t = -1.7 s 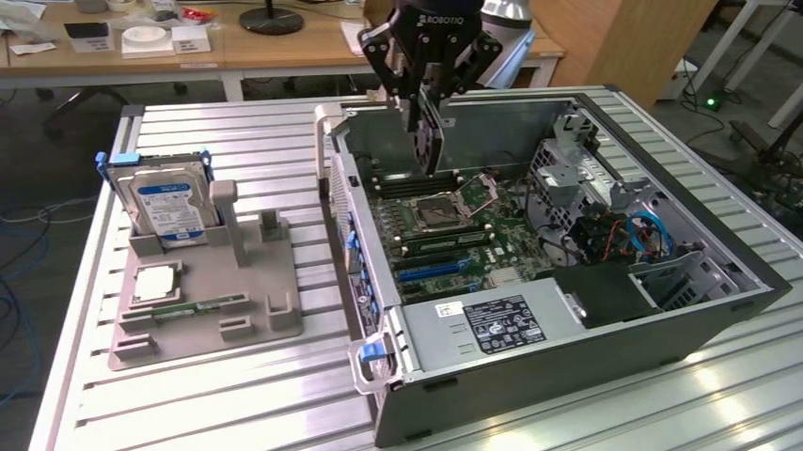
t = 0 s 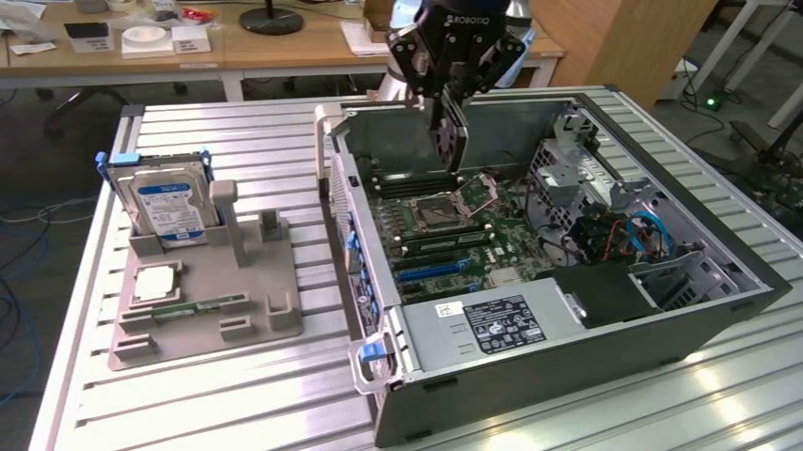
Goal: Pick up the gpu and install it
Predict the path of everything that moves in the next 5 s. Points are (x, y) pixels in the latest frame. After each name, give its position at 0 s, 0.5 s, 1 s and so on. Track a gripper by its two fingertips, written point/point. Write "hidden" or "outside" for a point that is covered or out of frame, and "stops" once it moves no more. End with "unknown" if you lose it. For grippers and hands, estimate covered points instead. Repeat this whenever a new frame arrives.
graphics card: (448, 119) (456, 119) (463, 118) (471, 117) (478, 117) (485, 116) (491, 115) (497, 114) (503, 113) stops
gripper: (446, 126)/(431, 126) (454, 125)/(439, 126) (461, 125)/(446, 125) (469, 124)/(454, 125) (475, 124)/(461, 124) (482, 123)/(468, 124) (489, 123)/(475, 123) (495, 122)/(481, 123) (502, 122)/(488, 122) stops

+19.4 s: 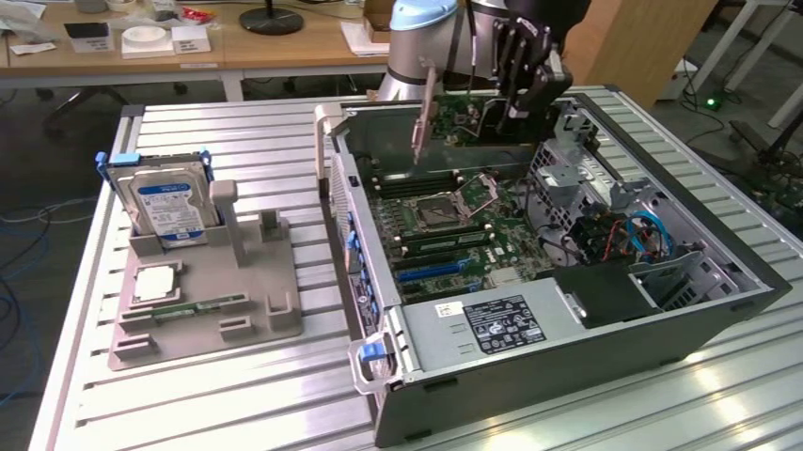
graphics card: (487, 119) (486, 120) (482, 121) (478, 123) (476, 124) (475, 126) (474, 128) (473, 133) (472, 137) (470, 142) (469, 147)
gripper: (499, 124)/(504, 133) (497, 124)/(502, 133) (495, 125)/(500, 134) (489, 127)/(494, 136) (488, 127)/(493, 137) (487, 128)/(492, 138) (486, 131)/(492, 141) (483, 136)/(489, 145) (481, 142)/(487, 152) (480, 147)/(486, 156) (479, 150)/(484, 159)

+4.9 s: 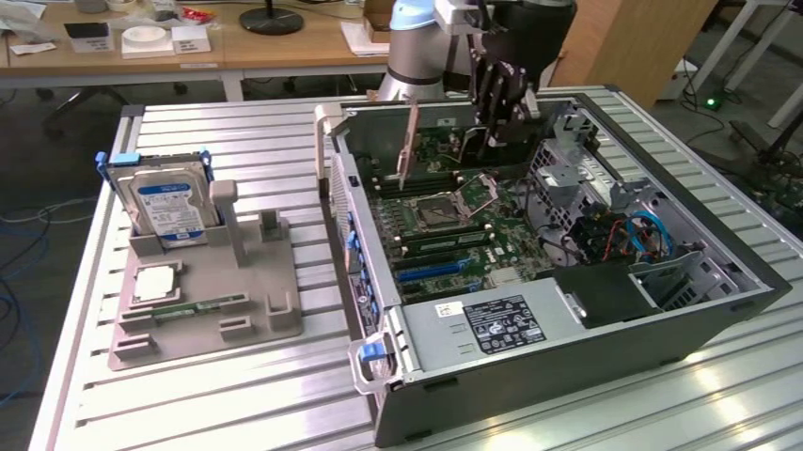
graphics card: (469, 145) (467, 152) (466, 157) (465, 161) (462, 166) (463, 171) (462, 174) (457, 179) (455, 182) (454, 185) (452, 190)
gripper: (479, 149)/(485, 158) (477, 154)/(482, 164) (476, 159)/(481, 169) (474, 162)/(479, 171) (471, 166)/(476, 176) (473, 171)/(478, 180) (474, 174)/(478, 183) (469, 179)/(474, 188) (467, 182)/(472, 191) (466, 185)/(471, 195) (464, 190)/(468, 200)

